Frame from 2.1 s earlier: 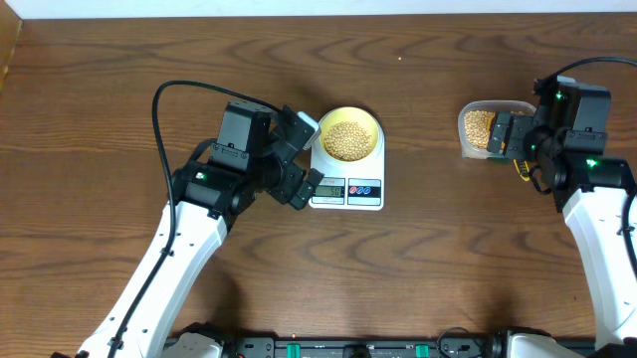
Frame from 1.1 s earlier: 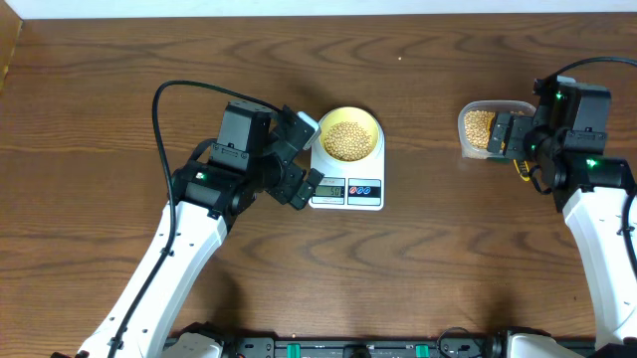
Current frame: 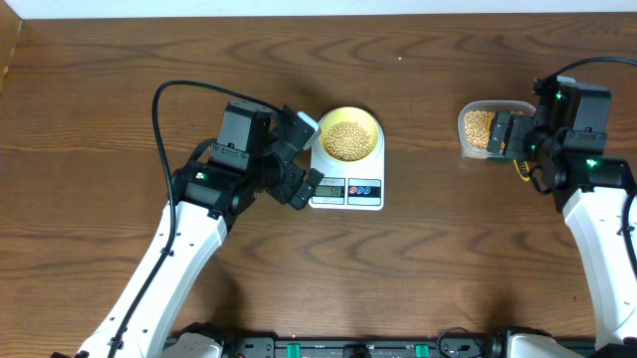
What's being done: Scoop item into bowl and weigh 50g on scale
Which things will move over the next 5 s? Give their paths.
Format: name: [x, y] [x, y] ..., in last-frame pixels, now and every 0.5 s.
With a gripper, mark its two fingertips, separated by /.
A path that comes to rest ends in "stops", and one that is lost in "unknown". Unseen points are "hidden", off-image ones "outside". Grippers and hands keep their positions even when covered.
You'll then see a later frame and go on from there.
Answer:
robot's left gripper: [282, 145]/[321, 177] [282, 145]/[321, 177] [282, 145]/[321, 177] [282, 145]/[321, 177] [282, 144]/[321, 176] [270, 140]/[312, 173] [238, 139]/[290, 161] [210, 166]/[265, 176] [192, 183]/[246, 187] [191, 197]/[243, 199] [194, 200]/[246, 203]

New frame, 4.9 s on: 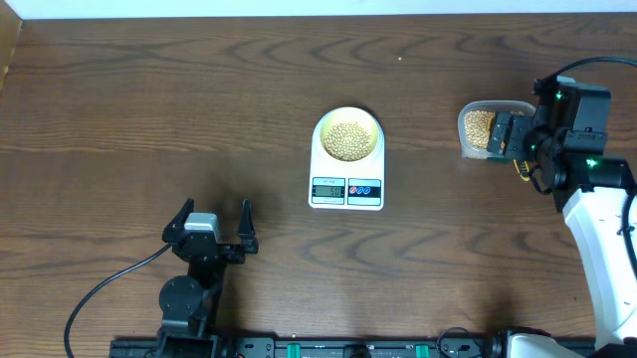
robot's right gripper: [494, 124]/[548, 131] [494, 124]/[548, 131] [494, 124]/[548, 131] [494, 124]/[548, 131] [494, 124]/[548, 131] [494, 124]/[548, 131] [494, 124]/[548, 131] [500, 124]/[557, 131] [487, 131]/[547, 134] [484, 172]/[544, 176] [482, 186]/[539, 190]

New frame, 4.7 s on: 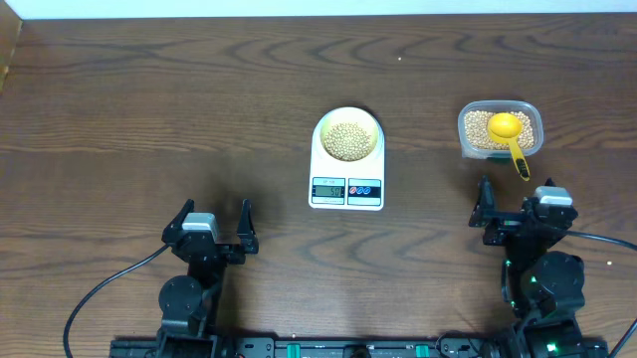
robot's right gripper: [484, 178]/[543, 182] [481, 191]/[538, 195] [481, 198]/[538, 200] [492, 197]/[552, 201] [500, 197]/[560, 203] [498, 197]/[557, 203] [492, 197]/[551, 201] stops

